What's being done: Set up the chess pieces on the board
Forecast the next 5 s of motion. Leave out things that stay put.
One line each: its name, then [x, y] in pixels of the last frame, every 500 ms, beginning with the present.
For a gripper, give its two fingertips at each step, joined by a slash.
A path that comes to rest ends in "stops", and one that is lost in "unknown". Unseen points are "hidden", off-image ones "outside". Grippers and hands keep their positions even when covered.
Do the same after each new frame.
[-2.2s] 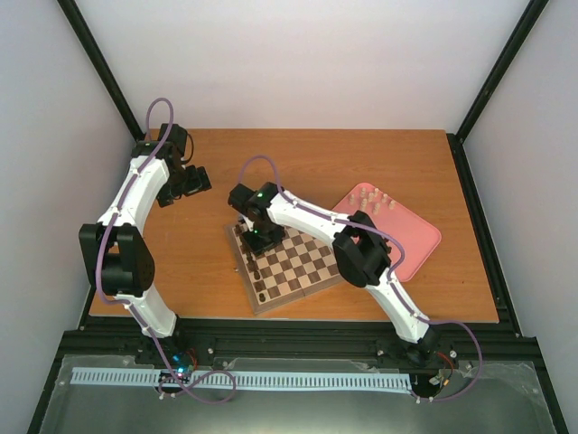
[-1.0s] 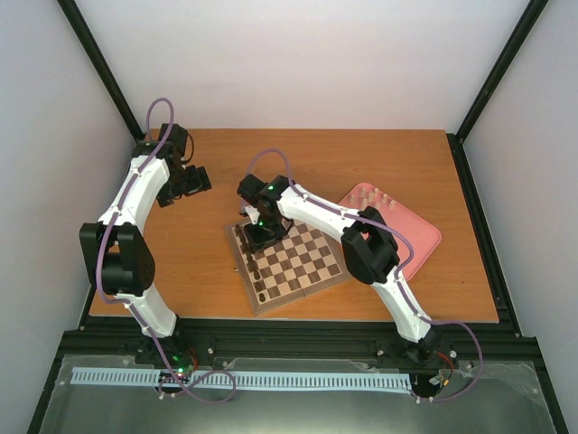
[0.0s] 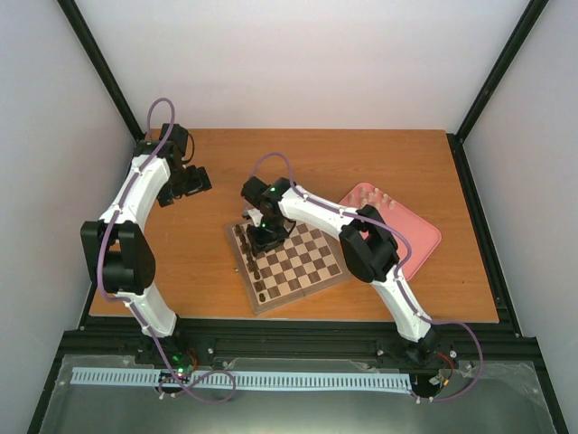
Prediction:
dark chess pawn: hidden hidden hidden hidden hidden [387, 238] [387, 238] [387, 238] [388, 237] [386, 224] hidden
robot's right gripper: [254, 255]/[265, 252] [252, 257]/[262, 254] [252, 257]/[262, 253] [254, 253]/[265, 249] [258, 239]/[270, 235] [361, 222]/[376, 223] [379, 232]/[393, 234] [384, 236]/[392, 237] [387, 239]/[389, 239] [355, 204]/[357, 204] [281, 252]/[284, 251]

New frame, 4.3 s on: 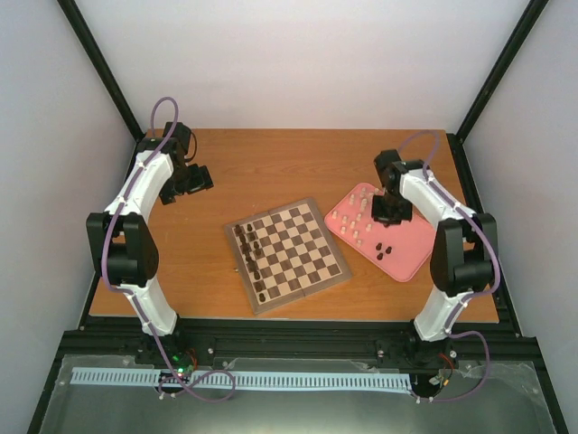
dark chess pawn: [386, 224] hidden hidden hidden hidden hidden [262, 261] stops
robot's right gripper: [385, 224]/[388, 225] [296, 237]/[299, 236] [268, 256]/[270, 254] [261, 256]/[263, 255] [261, 261]/[263, 260] [260, 263]/[264, 260] [259, 263]/[268, 257] [264, 243]/[279, 234] [369, 230]/[386, 231] [371, 240]/[385, 242] [373, 244]/[381, 245]

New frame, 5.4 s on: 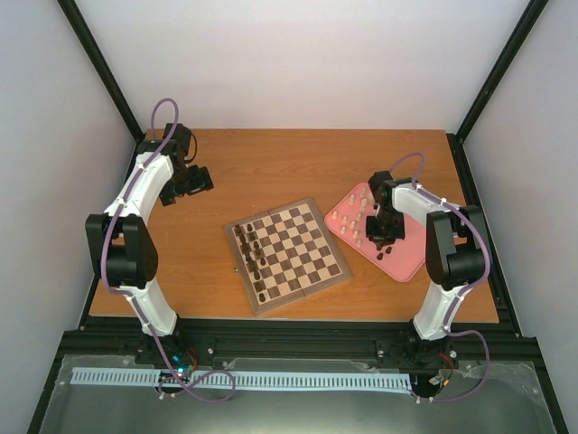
dark chess pawn: [378, 246] hidden hidden hidden hidden hidden [266, 271] stops
robot's right gripper: [378, 245]/[381, 245] [375, 228]/[378, 228] [297, 244]/[300, 243] [269, 266]/[272, 265] [268, 271]/[270, 269] [262, 268]/[264, 267] [263, 270]/[265, 268] [260, 270]/[267, 264] [269, 260]/[288, 248] [359, 240]/[380, 240] [380, 246]/[399, 250]

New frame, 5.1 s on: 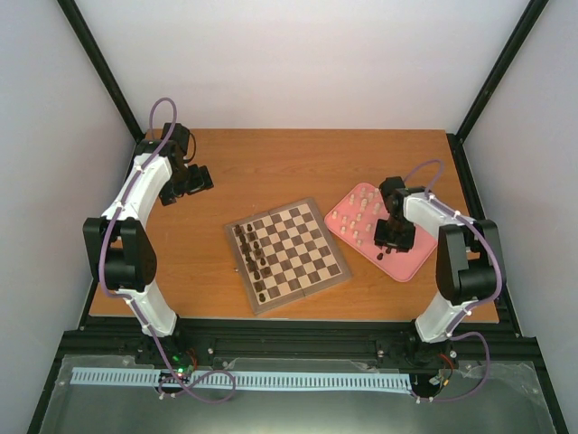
dark chess pawn: [388, 250] [388, 249] hidden hidden hidden hidden hidden [268, 281] stops
robot's right gripper: [382, 247]/[397, 251] [388, 249]/[389, 250] [373, 222]/[375, 223] [290, 258]/[292, 257] [275, 279]/[277, 278] [268, 279]/[270, 277] [267, 282]/[269, 280] [265, 283]/[270, 279] [266, 282]/[276, 275] [314, 241]/[333, 237] [373, 254]/[392, 257]

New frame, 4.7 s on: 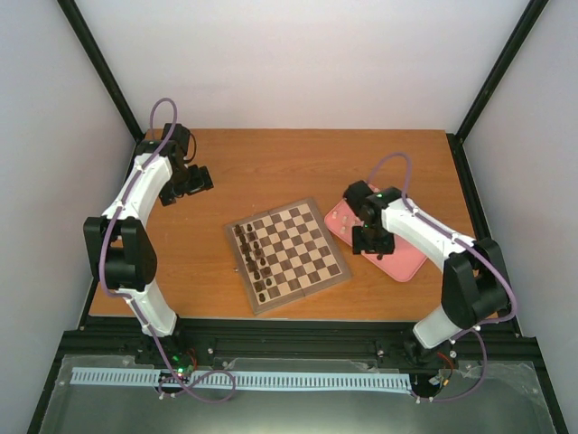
dark chess pawn: [380, 256] [380, 256] [380, 256] hidden hidden hidden hidden hidden hidden hidden [273, 291]
robot's right gripper: [360, 252]/[380, 252] [372, 255]/[388, 257] [378, 256]/[380, 256] [368, 238]/[370, 238] [292, 276]/[294, 275] [278, 293]/[280, 292] [271, 291]/[273, 289] [271, 293]/[273, 291] [272, 293]/[275, 291] [270, 294]/[280, 287] [276, 264]/[308, 246]

